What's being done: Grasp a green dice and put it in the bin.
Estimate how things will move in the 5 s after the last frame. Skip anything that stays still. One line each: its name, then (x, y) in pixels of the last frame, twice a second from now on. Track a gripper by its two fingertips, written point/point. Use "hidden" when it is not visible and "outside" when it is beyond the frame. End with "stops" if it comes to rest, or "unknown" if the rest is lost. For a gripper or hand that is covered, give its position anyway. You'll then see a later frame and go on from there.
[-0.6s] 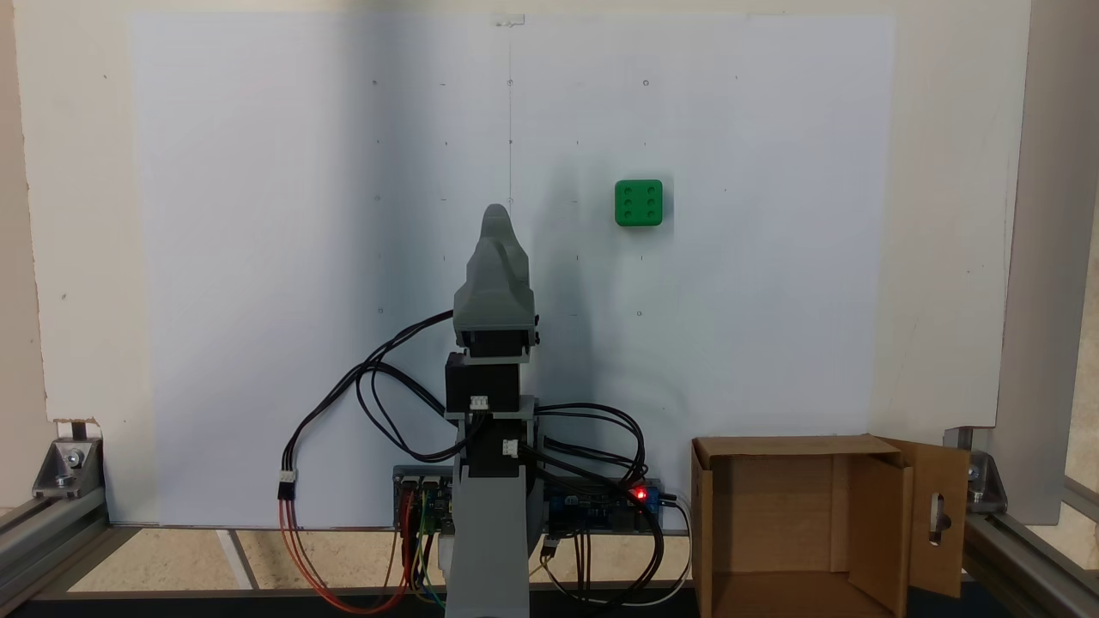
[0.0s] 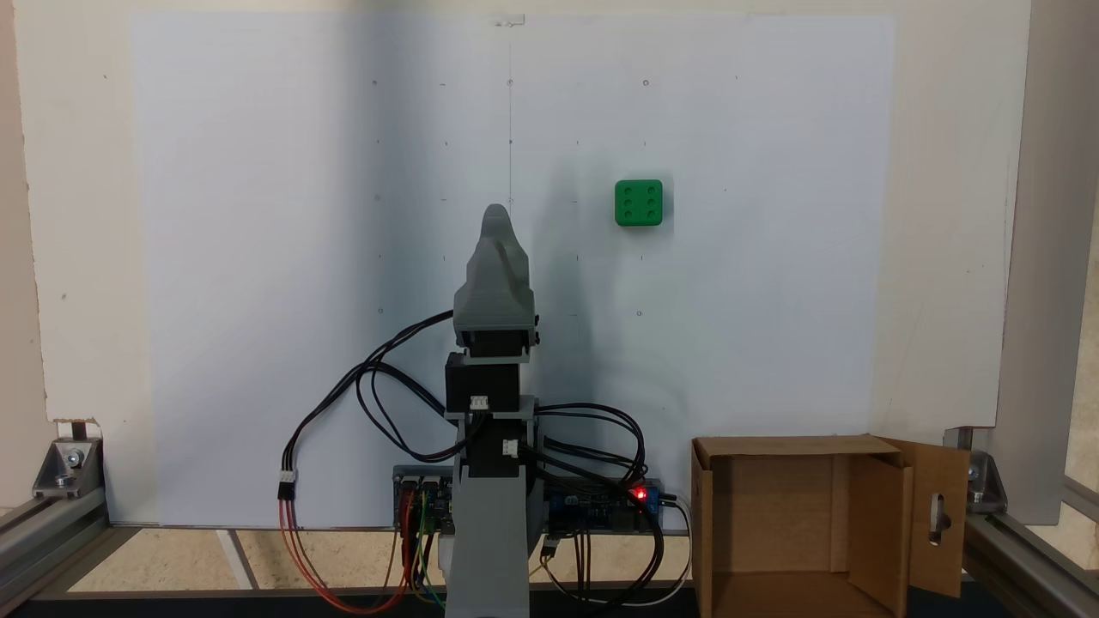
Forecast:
gripper: (474, 296)/(482, 254) (484, 255)/(492, 230) (523, 145)/(526, 165) (607, 158)/(585, 217) (597, 144)/(597, 221) (626, 100)/(627, 177) (649, 108)/(649, 182) (642, 113)/(643, 184) (660, 106)/(658, 176) (660, 108)/(657, 177) (659, 119)/(657, 174)

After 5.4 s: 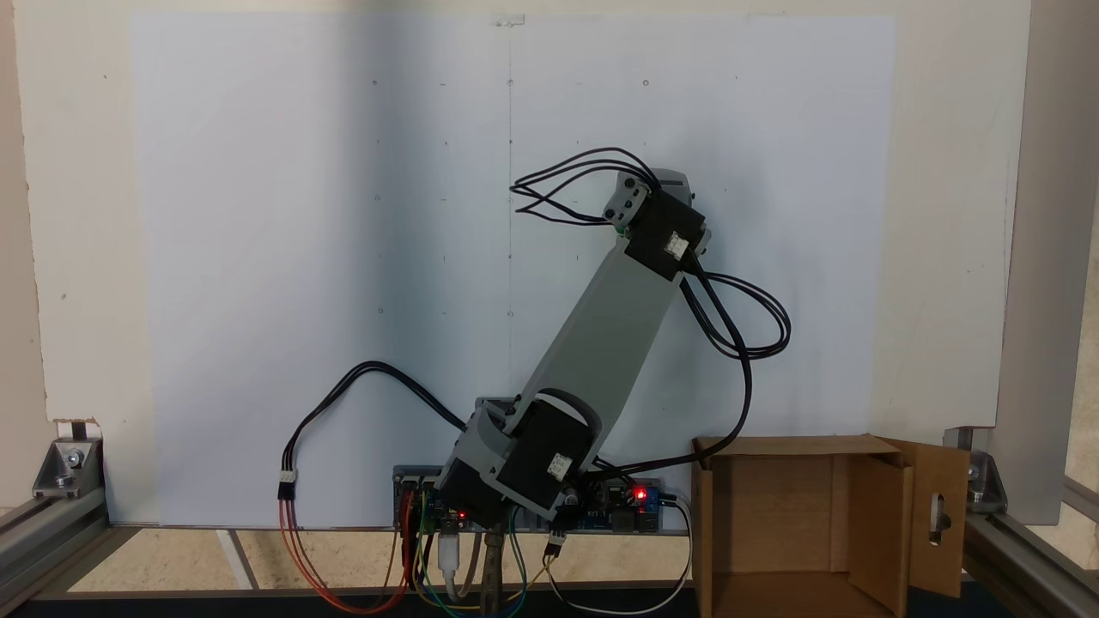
green dice: hidden (695, 244) (835, 484) (813, 521) (801, 540) stops
gripper: (663, 137)/(661, 170) (768, 182)/(748, 214) (966, 517)/(917, 503) (925, 548)/(881, 541) (1022, 518)/(924, 498) (750, 124)/(701, 173) (506, 147)/(509, 186) (521, 201)/(521, 228) (503, 239)/(508, 226) (490, 349)/(498, 283) (491, 348)/(499, 284)

